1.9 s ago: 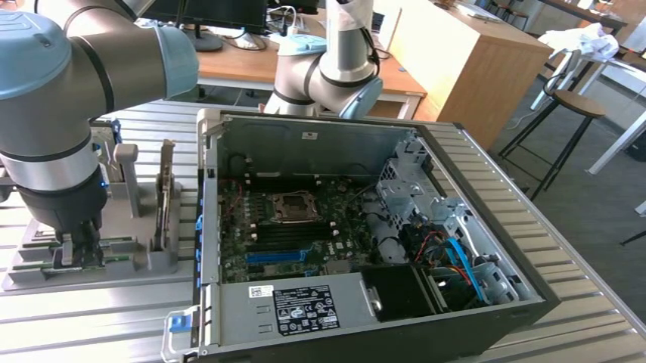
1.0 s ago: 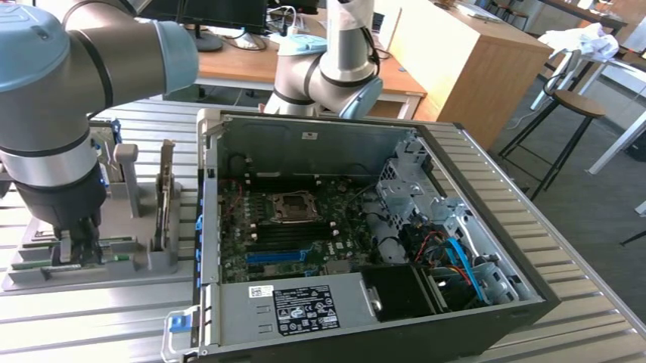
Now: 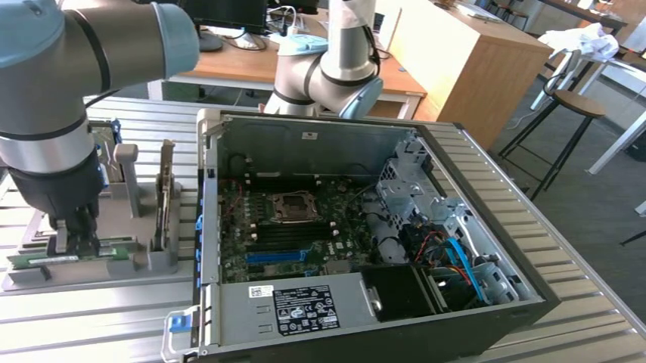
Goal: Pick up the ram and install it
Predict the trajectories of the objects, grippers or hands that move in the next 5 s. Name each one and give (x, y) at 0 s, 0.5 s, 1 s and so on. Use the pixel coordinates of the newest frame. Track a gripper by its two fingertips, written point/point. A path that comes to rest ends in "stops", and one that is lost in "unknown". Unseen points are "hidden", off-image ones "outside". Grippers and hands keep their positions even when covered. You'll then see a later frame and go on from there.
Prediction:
green RAM stick: (68, 257) (65, 252) (64, 247) (62, 242) (60, 236) (59, 230) (56, 224) (53, 216) (50, 206) (46, 195) (42, 185)
black two-finger gripper: (87, 256)/(88, 251) (85, 250)/(86, 245) (83, 245)/(85, 240) (82, 241)/(84, 236) (80, 236)/(83, 231) (79, 231)/(81, 226) (77, 225)/(79, 220) (74, 217)/(76, 212) (70, 207)/(73, 202) (66, 196)/(69, 191) (61, 185)/(64, 180)

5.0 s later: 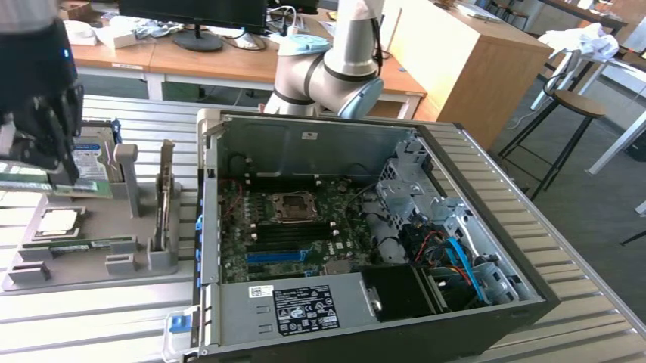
green RAM stick: (42, 185) (38, 173) (33, 161) (28, 148) (25, 141) (22, 134) (19, 127) (19, 123) (23, 122) (27, 121) (31, 120)
black two-finger gripper: (61, 185)/(64, 180) (56, 172)/(59, 168) (50, 159)/(54, 155) (45, 146)/(49, 142) (43, 139)/(47, 135) (40, 132)/(44, 128) (37, 124)/(41, 120) (37, 120)/(41, 116) (42, 119)/(46, 115) (47, 119)/(51, 115) (52, 118)/(56, 114)

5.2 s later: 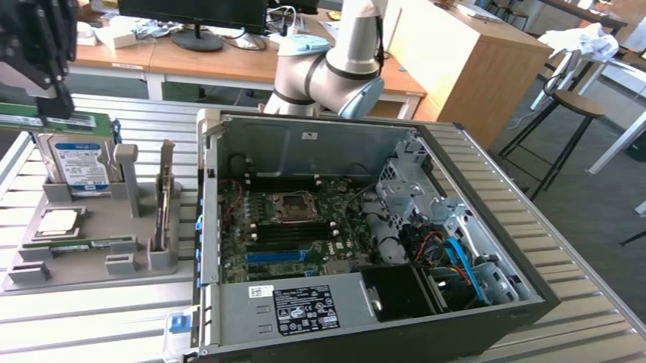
green RAM stick: (32, 120) (49, 120) (65, 120) (83, 122) (97, 122) (110, 122) (126, 123) (142, 124) (159, 125) (175, 126) (194, 127)
black two-finger gripper: (53, 118)/(58, 114) (72, 119)/(76, 115) (91, 120)/(94, 116) (110, 121)/(113, 117) (124, 121)/(126, 117) (136, 122)/(138, 118) (152, 123)/(154, 119) (168, 124)/(170, 120) (184, 125)/(186, 121) (200, 126)/(202, 122) (219, 127)/(220, 123)

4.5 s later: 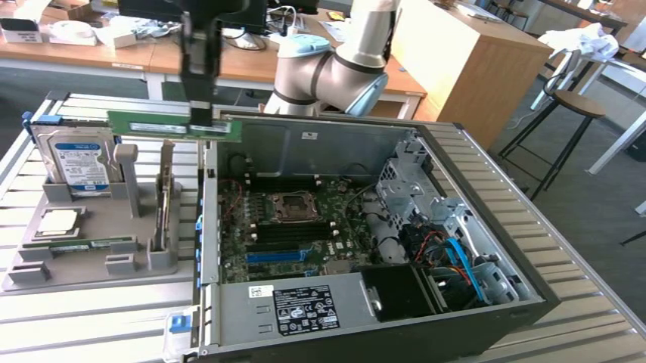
green RAM stick: (175, 126) (194, 127) (213, 129) (234, 130) (251, 131) (267, 131) (283, 132) (299, 133) (313, 133) (320, 133) (322, 131)
black two-finger gripper: (200, 126)/(202, 122) (219, 127)/(220, 123) (238, 128)/(239, 124) (259, 129)/(260, 125) (276, 130)/(277, 126) (291, 131)/(292, 127) (308, 132)/(310, 128) (325, 133)/(326, 129) (340, 133)/(340, 129) (346, 134)/(346, 130) (348, 131)/(348, 127)

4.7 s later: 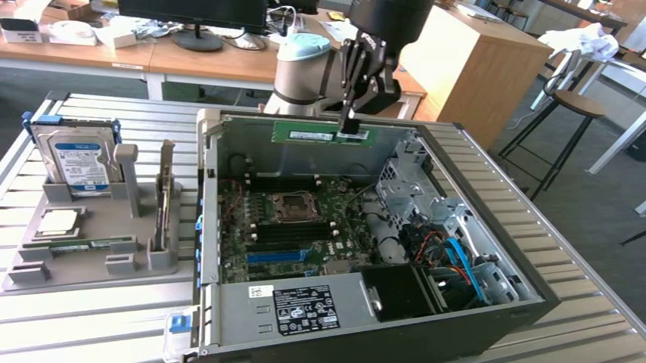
green RAM stick: (323, 133) (321, 129) (320, 125) (318, 121) (317, 119) (316, 119) (315, 122) (314, 127) (312, 132) (310, 138) (309, 143)
black two-finger gripper: (349, 134)/(349, 130) (347, 130)/(347, 126) (344, 125)/(344, 121) (342, 121)/(342, 117) (340, 118)/(340, 114) (339, 118)/(339, 114) (338, 121)/(338, 117) (337, 127)/(337, 123) (335, 132)/(335, 128) (333, 138)/(333, 134) (332, 142)/(332, 138)

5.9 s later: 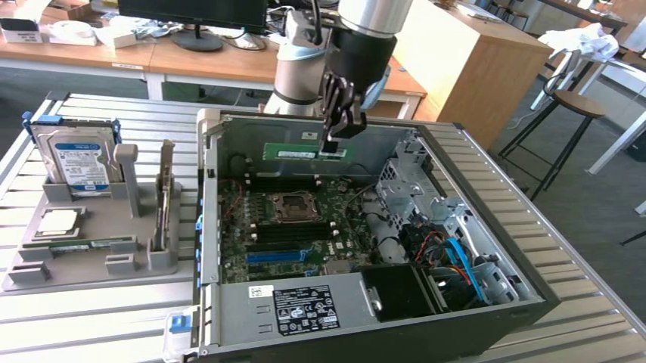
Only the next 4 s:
green RAM stick: (307, 153) (306, 158) (305, 162) (304, 167) (303, 172) (303, 176) (304, 178) stops
black two-finger gripper: (329, 152)/(329, 148) (328, 157)/(328, 153) (326, 162)/(326, 158) (325, 167)/(325, 163) (324, 172)/(324, 168) (324, 175)/(324, 171) (325, 177)/(325, 173) stops

